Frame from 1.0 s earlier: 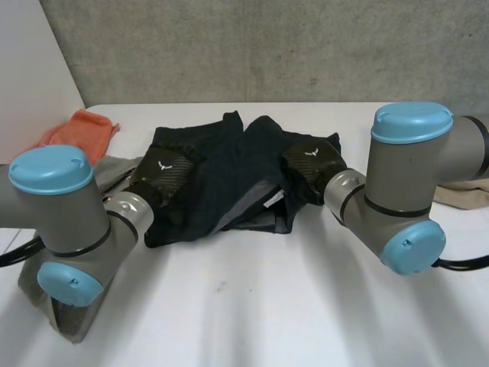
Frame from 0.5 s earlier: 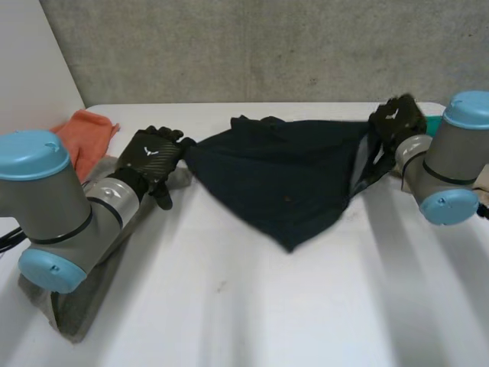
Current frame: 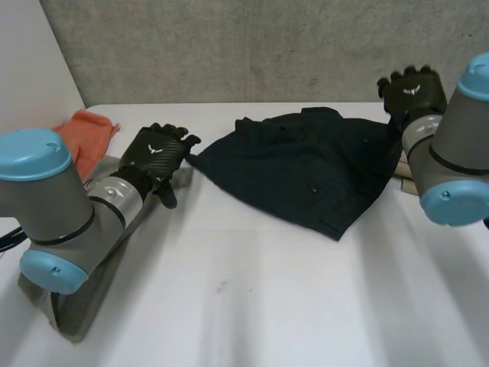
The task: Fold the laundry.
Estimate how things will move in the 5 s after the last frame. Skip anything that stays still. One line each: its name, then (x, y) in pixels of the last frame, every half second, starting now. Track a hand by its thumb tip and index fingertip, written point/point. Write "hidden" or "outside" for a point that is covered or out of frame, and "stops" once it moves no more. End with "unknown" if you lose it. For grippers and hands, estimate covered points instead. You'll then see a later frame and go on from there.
dark navy shorts: (304, 165) (306, 165) (306, 160) (280, 128) (236, 108) (252, 168) (262, 203) (261, 203) (258, 203) (256, 201) (257, 198)
left robot hand: (173, 206)/(199, 141) (173, 206)/(200, 141) (179, 207)/(201, 150) (186, 213)/(202, 170) outside outside (174, 106)/(188, 33) (181, 205)/(197, 149) (163, 206)/(170, 171) (165, 249)/(182, 217) (168, 269)/(191, 238)
right robot hand: (388, 131)/(380, 82) (333, 236)/(329, 205) (323, 179)/(311, 146) (346, 101)/(332, 62) (388, 61)/(385, 20) (364, 85)/(371, 22) (342, 118)/(336, 43) (348, 231)/(322, 171) (350, 245)/(324, 193) (347, 232)/(325, 190) (348, 226)/(326, 189)

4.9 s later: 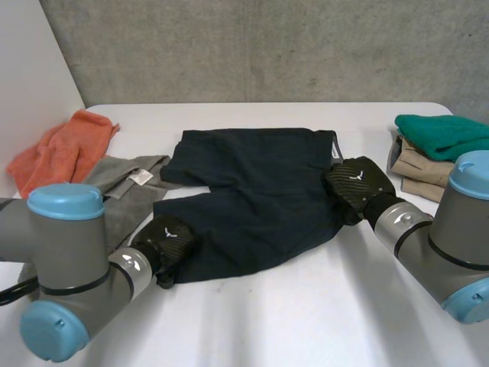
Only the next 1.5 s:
dark navy shorts: (255, 200) (263, 189) (265, 200) (280, 249)
left robot hand: (167, 284)/(191, 254) (172, 220)/(190, 189) (171, 235)/(196, 202) (172, 325)/(208, 291)
right robot hand: (345, 222)/(325, 188) (355, 239)/(330, 196) (359, 252)/(341, 222) (391, 275)/(365, 239)

